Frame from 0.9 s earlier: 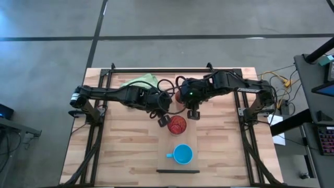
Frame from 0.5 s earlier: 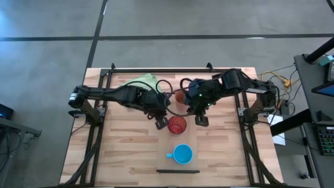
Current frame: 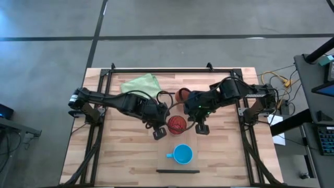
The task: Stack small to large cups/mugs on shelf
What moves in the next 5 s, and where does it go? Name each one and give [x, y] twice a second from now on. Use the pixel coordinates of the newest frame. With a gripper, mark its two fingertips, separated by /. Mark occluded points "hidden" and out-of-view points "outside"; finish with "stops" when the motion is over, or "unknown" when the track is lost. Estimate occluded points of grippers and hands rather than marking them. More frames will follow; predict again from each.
red patterned cup: [177, 125] [183, 126] stops
robot's left gripper: [165, 123]/[165, 123] [172, 126]/[172, 126] [171, 126]/[171, 126] [167, 123]/[167, 123] [146, 113]/[146, 113] [141, 116]/[141, 116] [137, 102]/[137, 102] [137, 108]/[137, 108] [135, 111]/[135, 111] [132, 115]/[132, 115] [127, 114]/[127, 114]
robot's right gripper: [189, 120]/[189, 120] [189, 120]/[189, 120] [196, 124]/[196, 124] [199, 122]/[199, 122] [214, 112]/[214, 112] [219, 121]/[219, 121] [210, 112]/[210, 112] [208, 113]/[208, 113] [209, 115]/[209, 115] [211, 119]/[211, 119] [214, 117]/[214, 117]

